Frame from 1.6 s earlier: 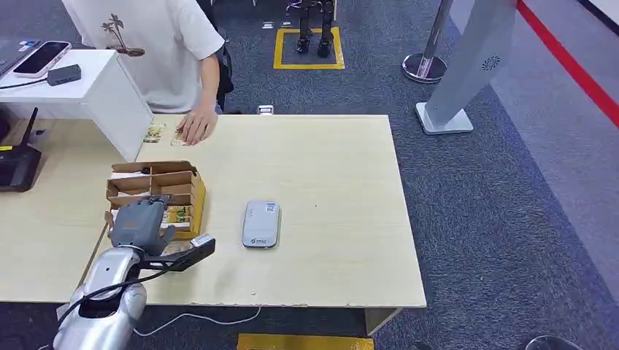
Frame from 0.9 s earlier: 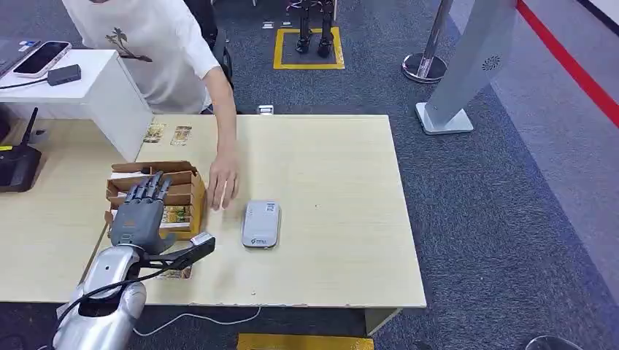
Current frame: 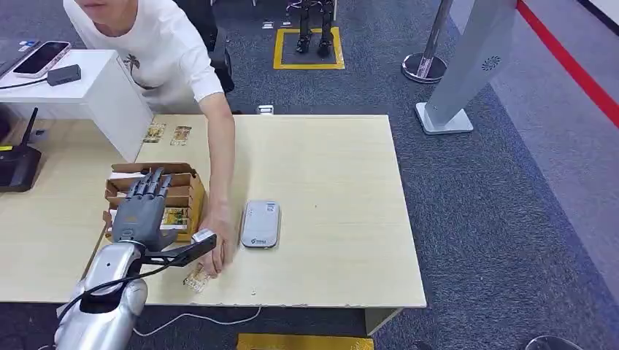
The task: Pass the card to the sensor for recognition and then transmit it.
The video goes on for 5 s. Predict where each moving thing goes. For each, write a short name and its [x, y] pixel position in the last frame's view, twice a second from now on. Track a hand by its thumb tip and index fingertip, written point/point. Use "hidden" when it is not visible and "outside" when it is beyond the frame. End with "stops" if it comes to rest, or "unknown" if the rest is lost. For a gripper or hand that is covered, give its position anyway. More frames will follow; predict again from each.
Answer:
illustrated card: [197, 278] [188, 257] [178, 235] [171, 221] [170, 221] [167, 221] [164, 223] stops
left robot hand: [176, 230]/[171, 176] [176, 230]/[172, 175] [177, 230]/[173, 174] [177, 230]/[173, 174] [175, 229]/[173, 174] [173, 228]/[170, 172] [170, 227]/[166, 171] [167, 227]/[163, 170] [163, 224]/[160, 168] [163, 222]/[162, 165] [172, 228]/[175, 171]
human hand on the right: [200, 259]/[206, 273] [190, 241]/[191, 254] [180, 223]/[175, 235] [174, 213]/[168, 225] [174, 215]/[172, 228] [173, 214]/[172, 229] [175, 214]/[171, 228] [179, 215]/[170, 227] [180, 214]/[173, 228] [179, 214]/[174, 227] [174, 201]/[173, 216]

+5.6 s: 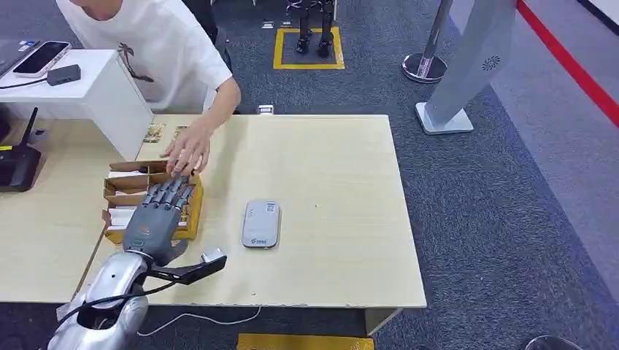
illustrated card: hidden hidden [160, 224] [160, 224] [160, 224] [160, 224] [160, 224] [118, 250] [66, 282] hidden hidden
illustrated card: [181, 135] hidden [181, 135] [181, 135] [181, 135] [181, 135] [181, 135] [181, 135] [181, 135] [181, 135] [183, 119]
left robot hand: [185, 243]/[192, 187] [184, 254]/[190, 197] [178, 263]/[181, 207] [164, 261]/[164, 204] [148, 254]/[143, 195] [151, 236]/[146, 179] [164, 230]/[160, 172] [165, 230]/[165, 184] [163, 232]/[167, 200] [162, 231]/[168, 205] [161, 229]/[166, 198]
human hand on the right: [162, 156]/[168, 172] [146, 154]/[144, 166] [176, 145]/[177, 157] [197, 141]/[202, 152] [198, 145]/[208, 155] [198, 146]/[209, 156] [198, 146]/[209, 156] [198, 146]/[209, 156] [198, 146]/[209, 156] [194, 140]/[200, 150] [183, 115]/[187, 125]

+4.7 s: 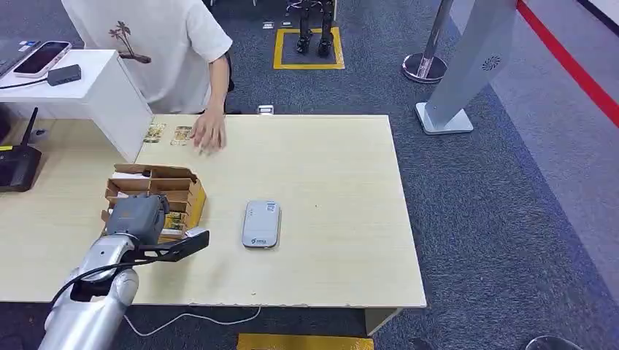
illustrated card: [181, 135] [184, 108] [189, 190] [170, 215] [166, 220] [162, 225] [160, 228] stops
left robot hand: [161, 231]/[167, 204] [161, 227]/[164, 193] [176, 220]/[166, 162] [178, 222]/[172, 165] [178, 220]/[172, 162] [177, 218]/[171, 159] [177, 217]/[171, 158] stops
human hand on the right: [191, 136]/[194, 147] [178, 101]/[183, 110] [197, 176]/[195, 188] [184, 193]/[169, 210] [182, 185]/[175, 203] [181, 177]/[181, 196] [171, 168]/[173, 187] [157, 159]/[157, 175] [147, 162]/[155, 187] [133, 164]/[141, 181] [119, 169]/[130, 181]

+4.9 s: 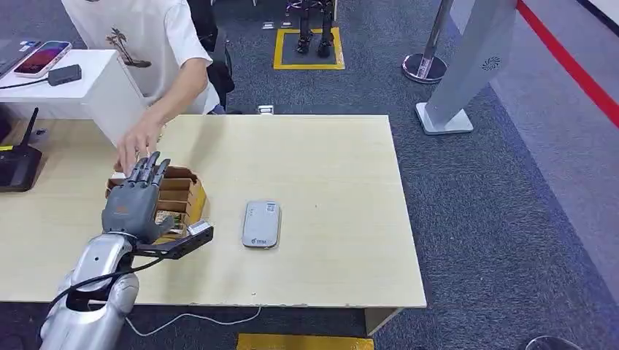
left robot hand: [172, 218]/[168, 160] [172, 219]/[169, 160] [172, 219]/[169, 161] [172, 219]/[169, 161] [166, 224]/[169, 165] [147, 228]/[159, 171] [126, 230]/[145, 174] [117, 231]/[137, 176] [113, 231]/[135, 177] [114, 231]/[136, 176] [121, 231]/[143, 175]
human hand on the right: [117, 168]/[128, 176] [125, 174]/[139, 201] [99, 35]/[95, 44] [67, 35]/[69, 48] [57, 39]/[63, 52] [94, 64]/[96, 76] [127, 126]/[123, 146] [131, 183]/[131, 211] [150, 168]/[162, 196] [142, 166]/[165, 194] [97, 183]/[125, 212]

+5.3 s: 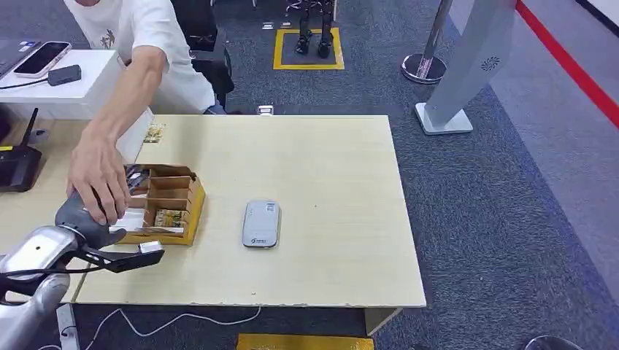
illustrated card: [152, 229] [156, 228] stops
left robot hand: [125, 231]/[147, 174] [145, 226]/[165, 173] [154, 227]/[173, 173] [167, 231]/[180, 177] [168, 234]/[179, 180] [165, 234]/[176, 180] [166, 234]/[177, 180] [166, 234]/[179, 180] [170, 234]/[181, 179] [174, 235]/[184, 179] [168, 236]/[181, 181]
human hand on the right: [70, 193]/[101, 222] [90, 193]/[124, 218] [96, 195]/[132, 217] [106, 205]/[144, 222] [110, 208]/[148, 226] [113, 206]/[146, 225] [117, 205]/[148, 224] [116, 205]/[146, 225] [123, 205]/[149, 224] [131, 205]/[153, 223] [100, 171]/[102, 196]

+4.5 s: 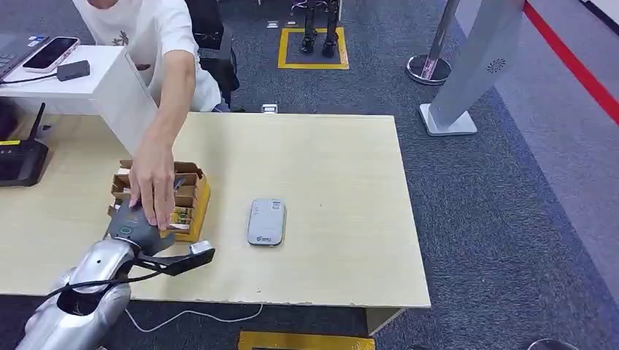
left robot hand: [174, 235]/[184, 179] [168, 236]/[181, 181] [163, 238]/[179, 183] [146, 238]/[167, 183] [149, 234]/[163, 180] [187, 232]/[182, 178] [195, 234]/[183, 180] [201, 236]/[185, 181] [202, 239]/[188, 185] [198, 248]/[186, 192] [191, 252]/[178, 196]
human hand on the right: [131, 205]/[153, 223] [100, 171]/[102, 196] [69, 138]/[51, 169] [58, 147]/[48, 178] [89, 196]/[106, 220] [120, 205]/[132, 225] [129, 206]/[139, 226] [135, 206]/[144, 226] [136, 207]/[146, 229] [136, 213]/[144, 236] [153, 182]/[158, 203]

